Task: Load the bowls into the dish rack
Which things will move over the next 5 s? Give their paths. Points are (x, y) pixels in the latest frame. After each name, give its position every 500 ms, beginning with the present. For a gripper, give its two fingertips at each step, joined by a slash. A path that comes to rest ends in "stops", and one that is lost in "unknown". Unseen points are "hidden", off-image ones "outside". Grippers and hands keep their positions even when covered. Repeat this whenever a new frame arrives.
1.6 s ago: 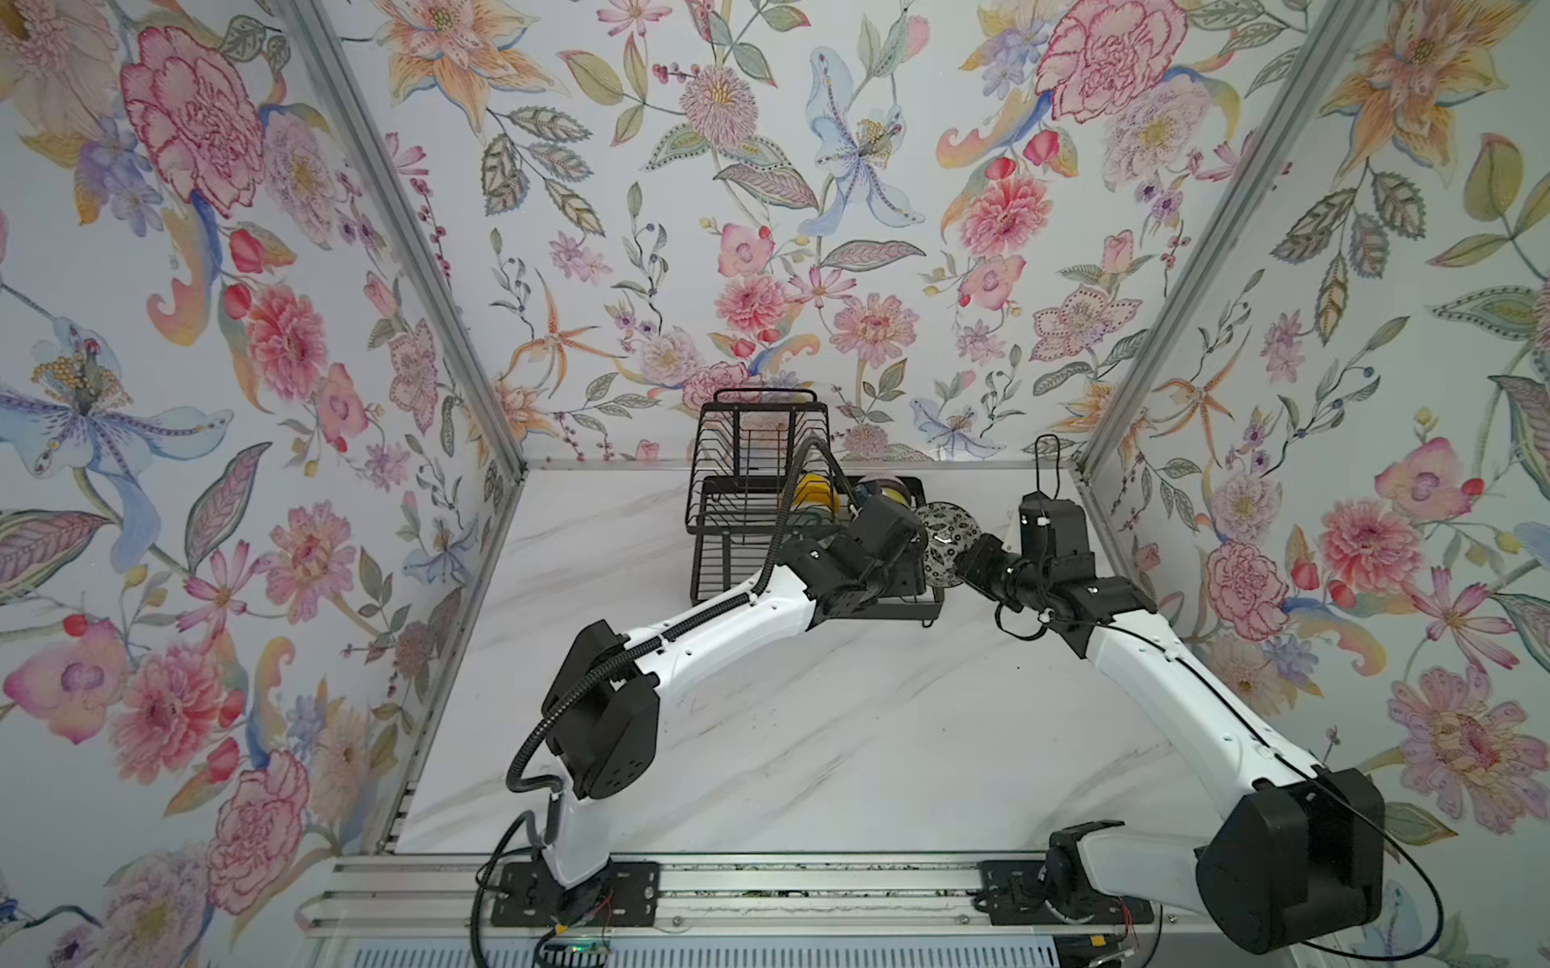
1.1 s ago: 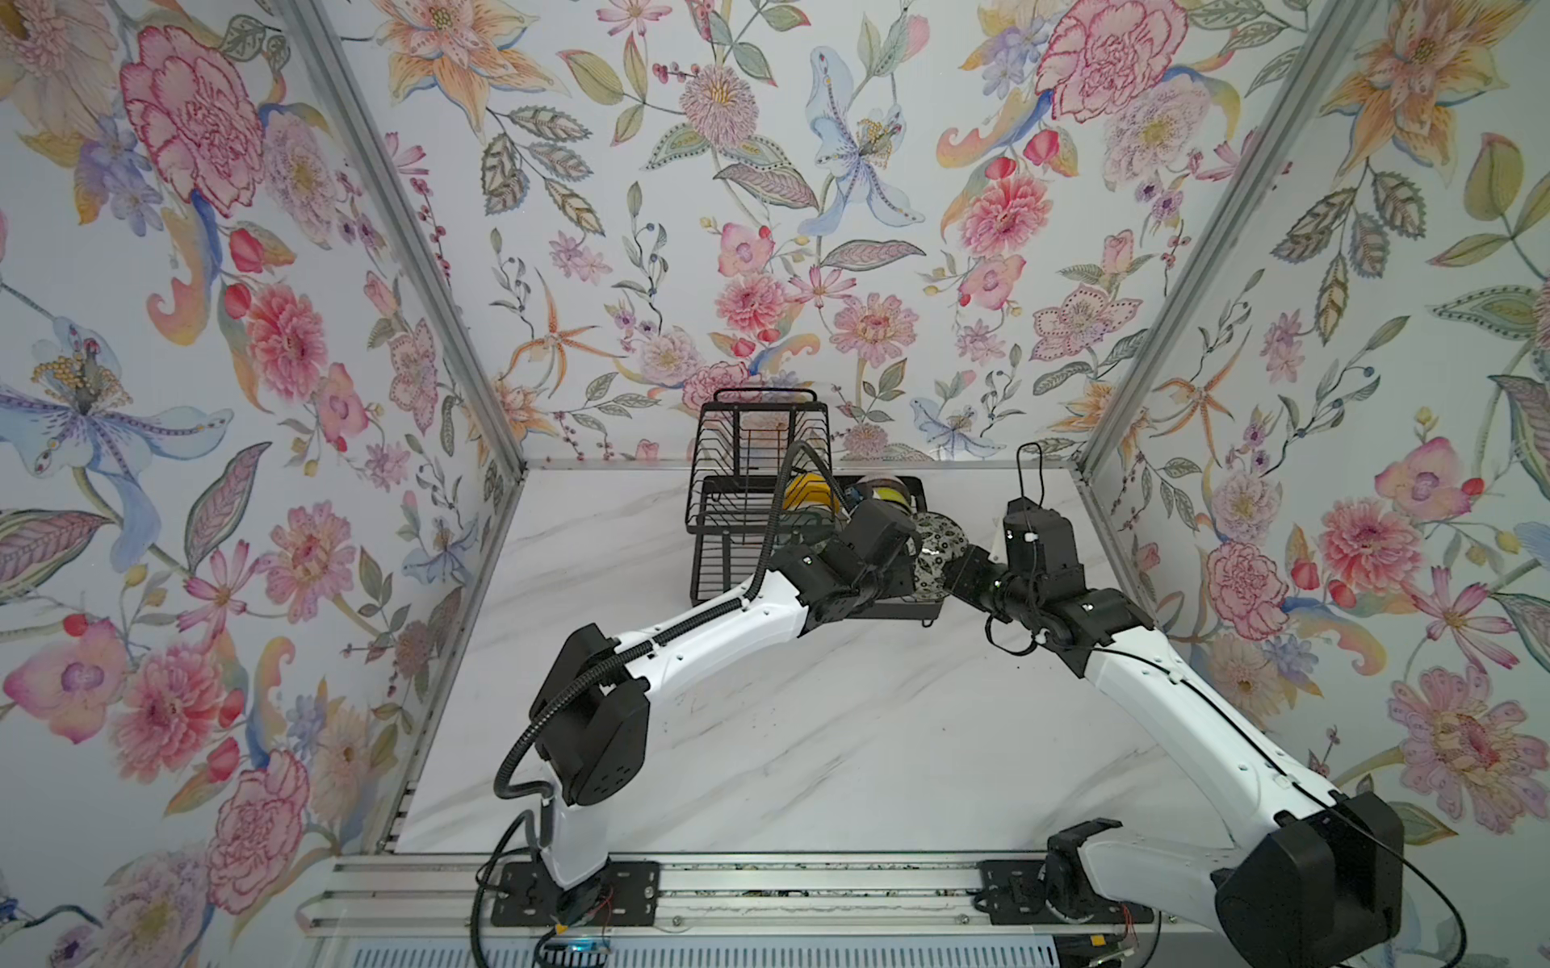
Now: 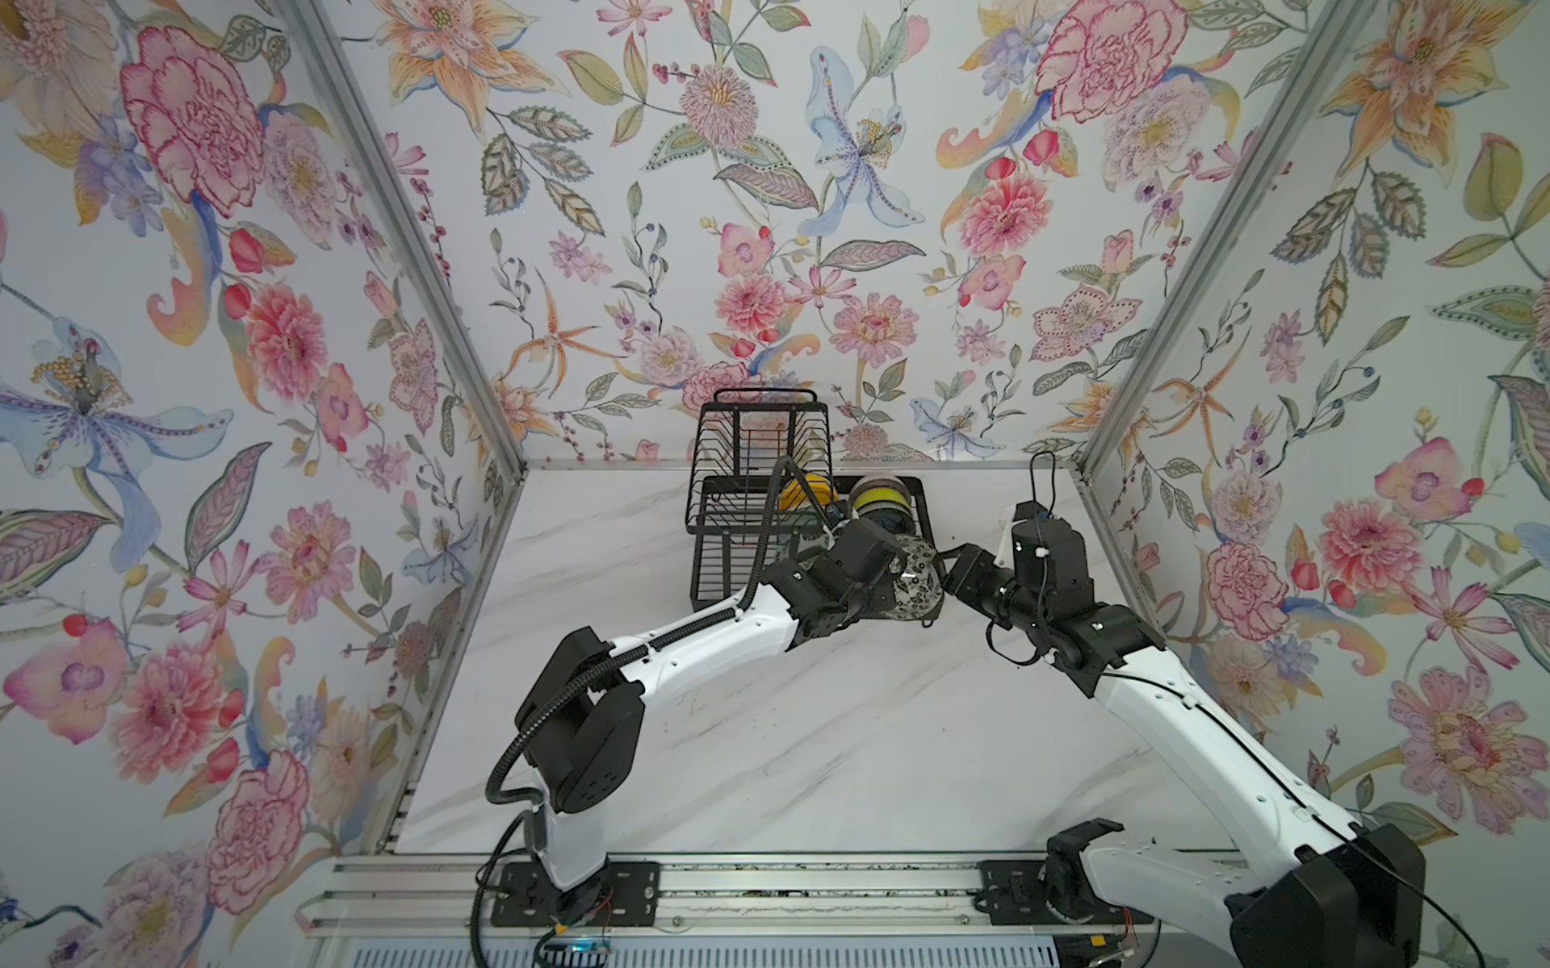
black-and-white patterned bowl with pink inside: (906, 576) (913, 544) (920, 511) (939, 506) (956, 516) (962, 520) (965, 520) (968, 520) (972, 521) (977, 528) (951, 536)
robot's left gripper: (868, 580)/(876, 579) (854, 554)/(863, 554) (870, 482)/(879, 485) (898, 491)/(906, 495) (913, 491)/(921, 495) (923, 491)/(932, 496) (922, 492)/(930, 497) (914, 492)/(929, 499) (891, 494)/(936, 515) (859, 490)/(932, 515) (840, 551)/(907, 573)
robot's right gripper: (935, 558)/(960, 573) (976, 528)/(1010, 571) (1018, 469)/(1014, 531) (1011, 453)/(971, 512) (1007, 463)/(973, 499) (992, 462)/(971, 484) (978, 478)/(971, 485) (975, 483)/(973, 486) (991, 492)/(988, 494) (1012, 506)/(1009, 508) (981, 513)/(979, 515)

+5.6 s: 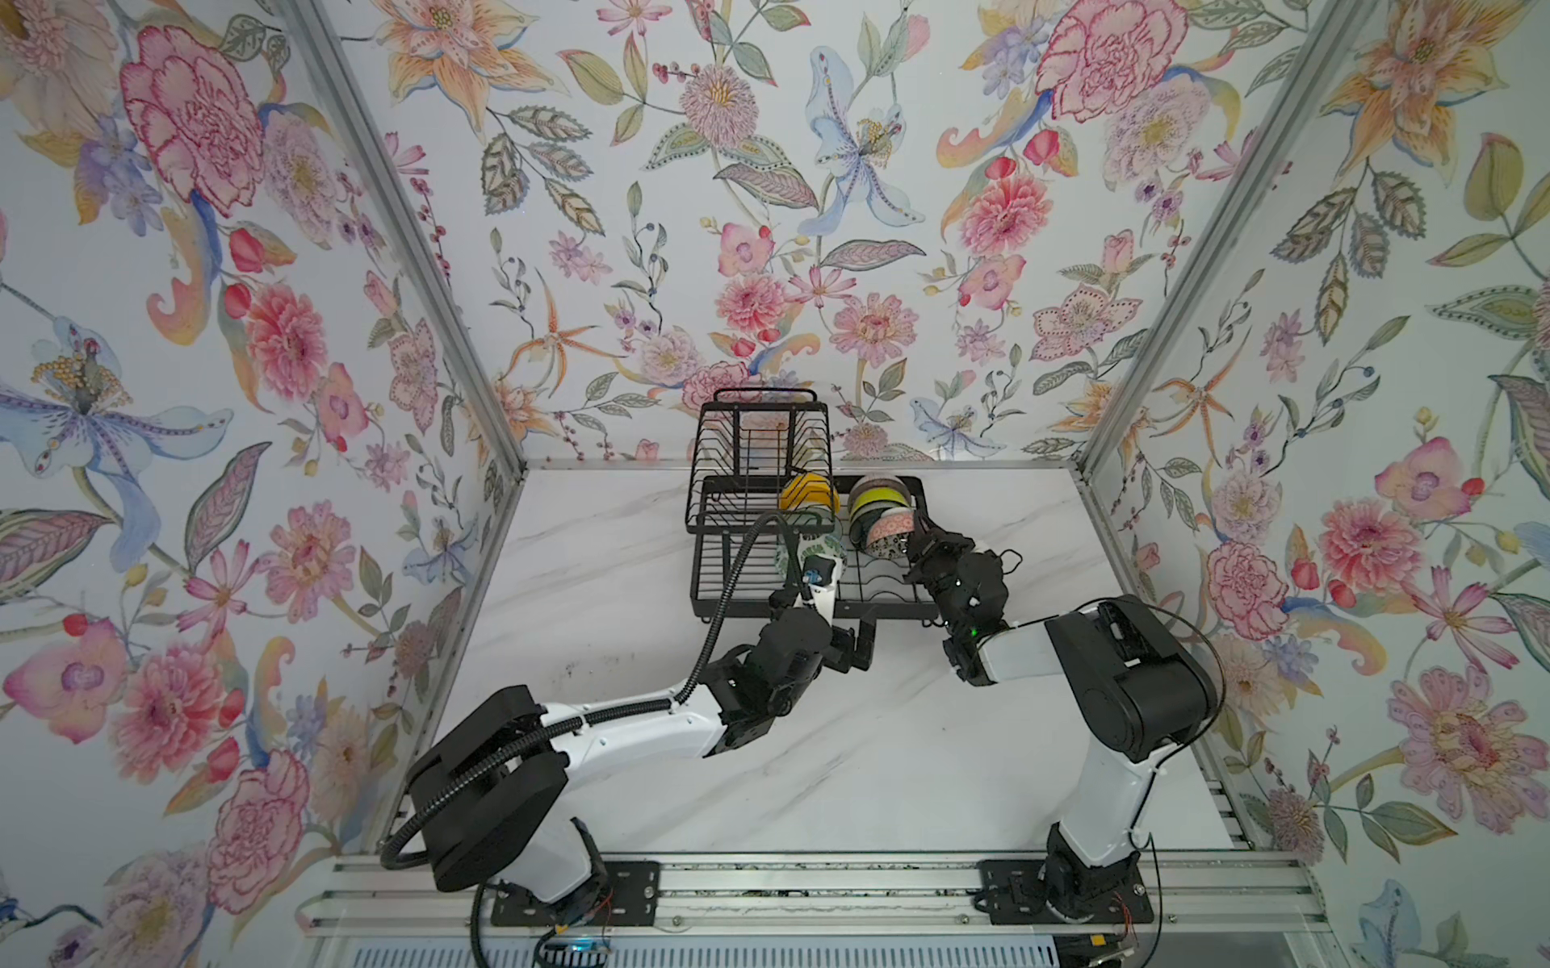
robot's left gripper: (812, 589)/(875, 609) (795, 581)/(857, 599) (790, 580)/(852, 597) (790, 582)/(851, 600) (776, 581)/(838, 597) (767, 582)/(828, 597) stops
robot's right gripper: (917, 512)/(915, 514) (895, 515)/(893, 517) (898, 518)/(896, 520) (899, 517)/(897, 519) (895, 517)/(893, 519) (894, 519)/(893, 522) (891, 517)/(890, 519) (890, 519)/(887, 525) (887, 518)/(882, 529) (882, 516)/(875, 533) (878, 507)/(866, 537)

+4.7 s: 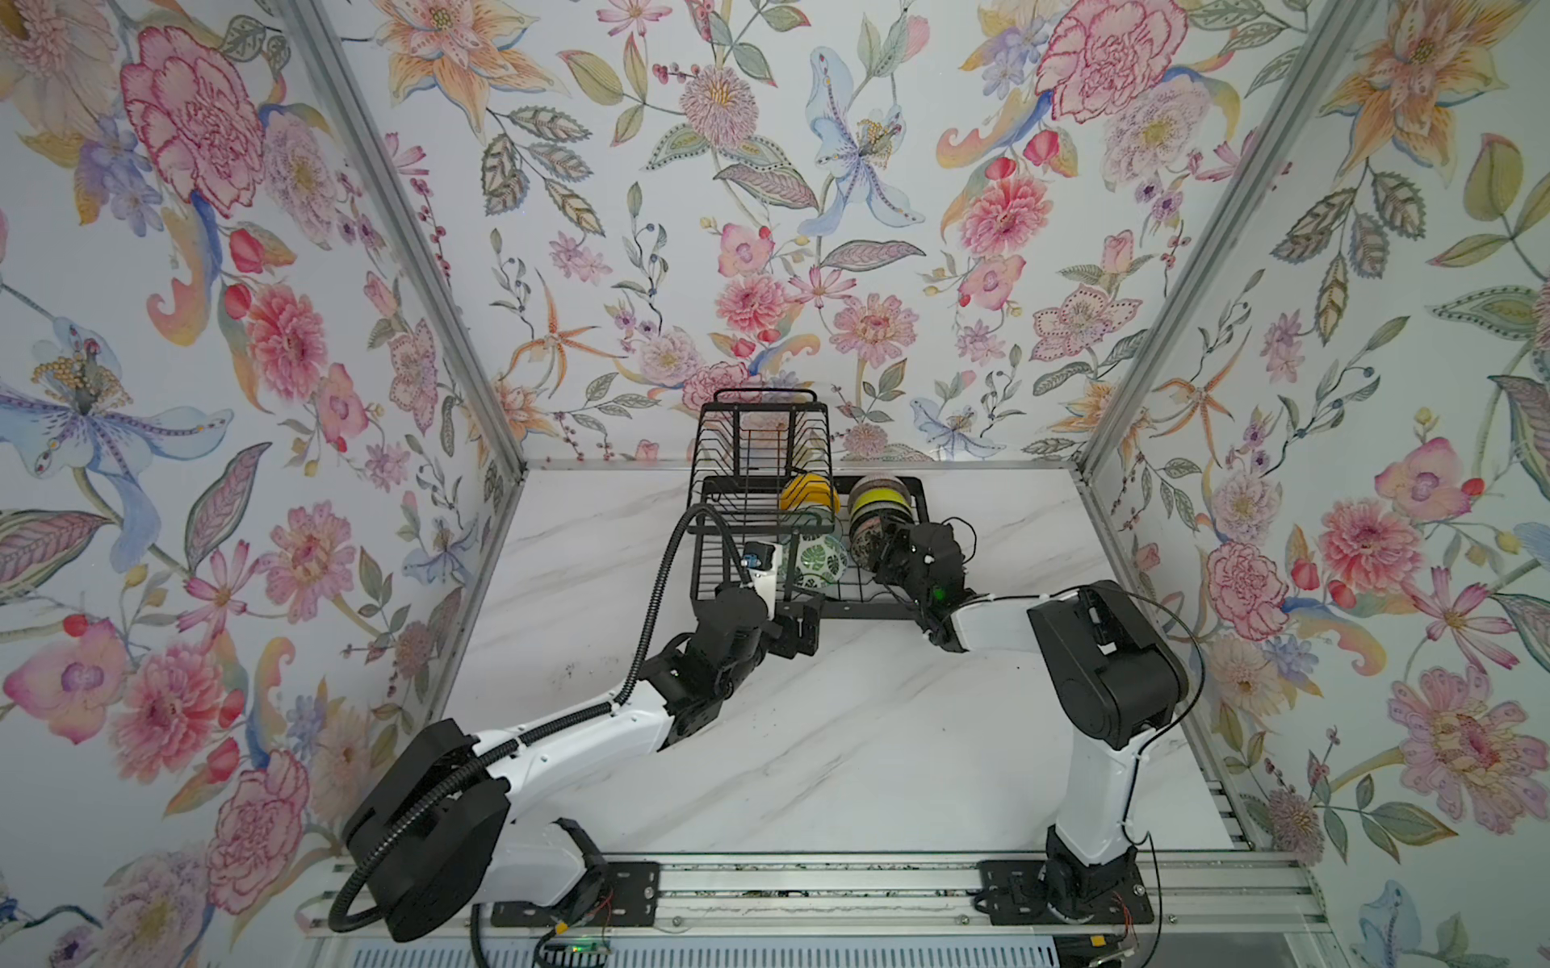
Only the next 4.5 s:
robot's left gripper: (761, 582)/(822, 598) (762, 582)/(822, 596) (752, 583)/(814, 594) (626, 573)/(693, 569) (509, 622)/(573, 598) (528, 592)/(587, 574) (531, 603)/(592, 585) (544, 595)/(607, 582) stops
robot's right gripper: (880, 515)/(872, 535) (878, 501)/(863, 537) (900, 500)/(883, 552) (1000, 509)/(1020, 561) (1042, 627)/(1100, 657) (1053, 588)/(1111, 616) (1051, 598)/(1109, 626) (1033, 600)/(1093, 620) (1015, 591)/(1076, 602) (1012, 592)/(1072, 603)

